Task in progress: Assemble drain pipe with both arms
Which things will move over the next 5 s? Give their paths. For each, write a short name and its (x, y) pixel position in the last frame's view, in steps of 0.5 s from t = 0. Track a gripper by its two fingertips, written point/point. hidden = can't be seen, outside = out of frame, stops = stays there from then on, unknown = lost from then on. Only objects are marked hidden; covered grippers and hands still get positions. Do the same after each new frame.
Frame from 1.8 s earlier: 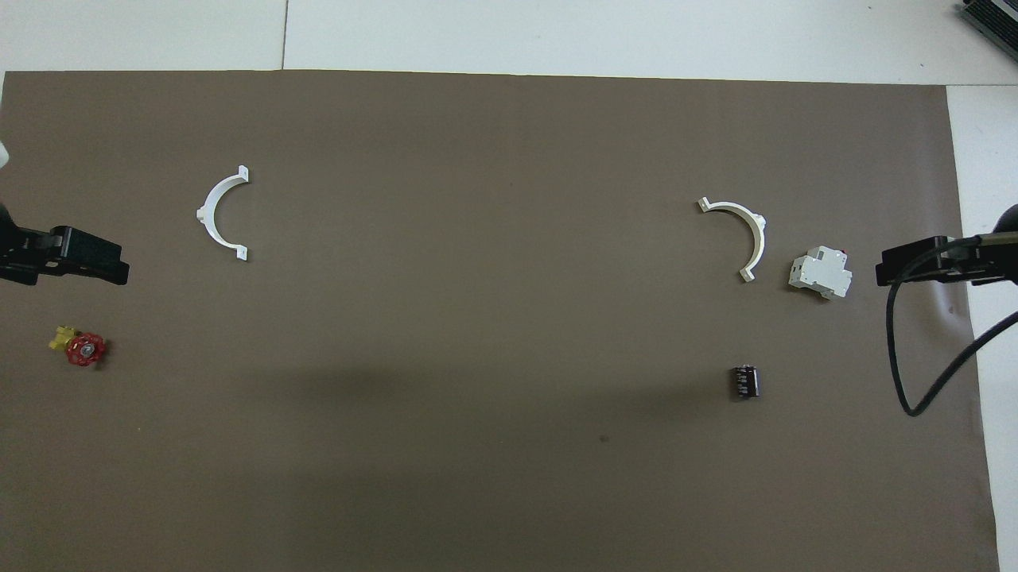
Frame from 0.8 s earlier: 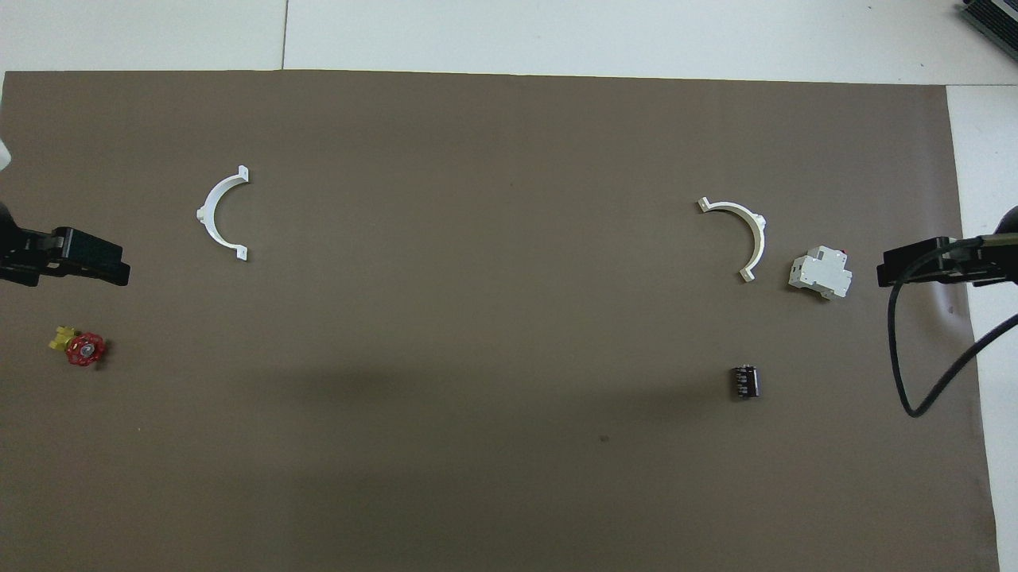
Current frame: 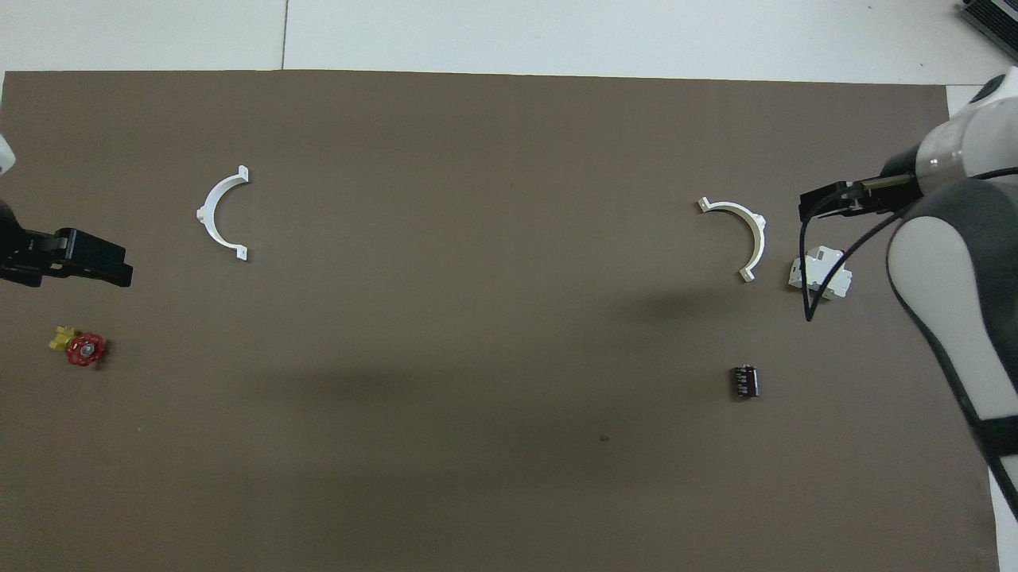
white half-ring pipe clamp: (224, 213) (224, 213) (224, 213) (224, 213) (224, 213) (224, 213) (224, 213) (226, 213) (225, 211) (272, 229) (339, 251)
white half-ring pipe clamp: (736, 235) (736, 235) (736, 235) (736, 238) (710, 239) (642, 243) (554, 273) (515, 293) (498, 307) stops
robot's left gripper: (121, 274)/(35, 274) (140, 254)/(63, 254) (194, 213)/(129, 214) (216, 206)/(159, 208) (218, 209)/(164, 212) (223, 208)/(173, 211) (225, 207)/(184, 210) (215, 210)/(201, 211) (207, 202)/(195, 203) (253, 227)/(241, 227) (329, 246)/(317, 247)
robot's right gripper: (852, 190)/(788, 203) (788, 183)/(747, 217) (771, 199)/(735, 231) (754, 213)/(743, 222) (752, 211)/(742, 217) (672, 229)/(660, 232) (576, 265)/(563, 268) (528, 291)/(515, 293) (519, 299)/(507, 301) (528, 299)/(515, 302) (556, 274)/(506, 278)

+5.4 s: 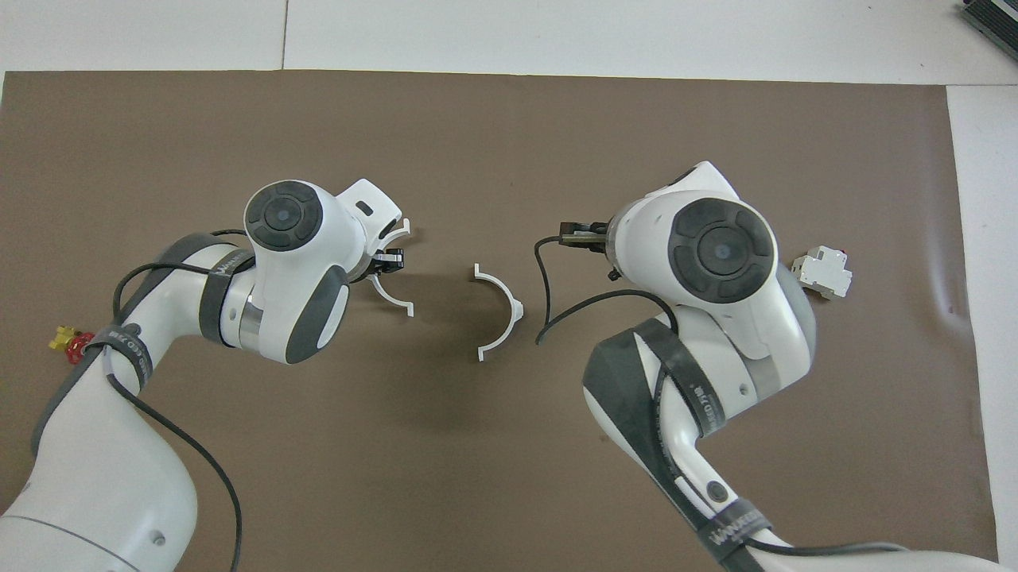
white half-ring pipe clamp: (390, 267) (424, 289) (436, 303) (441, 308) (448, 309) stops
robot's left gripper: (374, 265)/(362, 265) (416, 286)/(404, 287) (425, 303)/(413, 303) (431, 304)/(419, 305) (434, 303)/(423, 303) (441, 308)/(429, 309) (440, 308)/(429, 309) (441, 308)/(429, 308) (448, 306)/(422, 307) (461, 299)/(407, 301) (415, 286)/(355, 287)
robot's right gripper: (647, 240)/(583, 234) (817, 221)/(745, 206) (945, 257)/(863, 245) (982, 277)/(897, 264) (971, 281)/(888, 270) stops

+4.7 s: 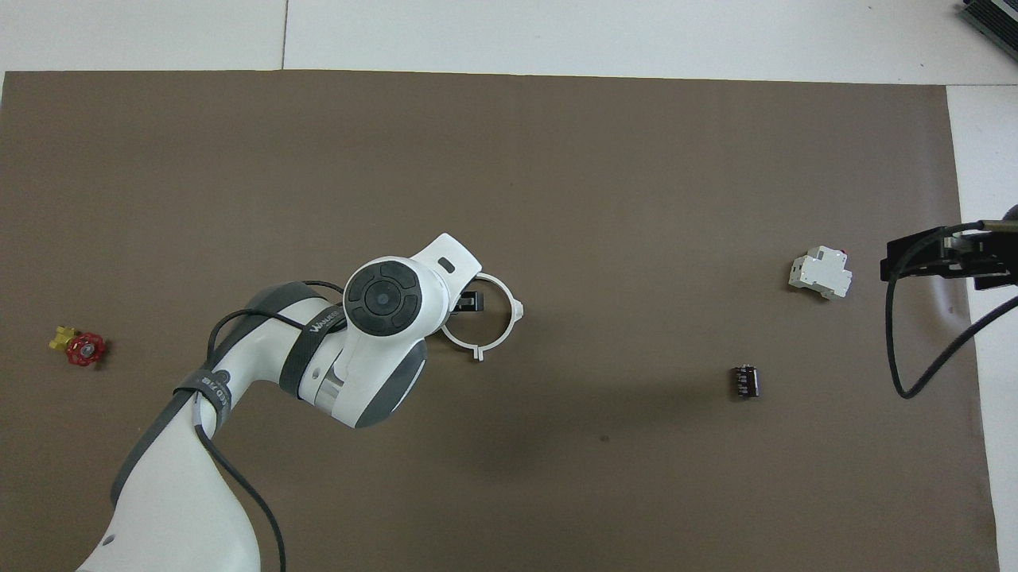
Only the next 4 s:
robot's left gripper: (453, 292)/(395, 294) (372, 280)/(309, 277) (235, 255)/(165, 245) (138, 240)/(56, 231) (128, 252)/(43, 241) (128, 261)/(43, 250) (123, 266)/(37, 255) (114, 276)/(27, 265) (124, 278)/(36, 268)

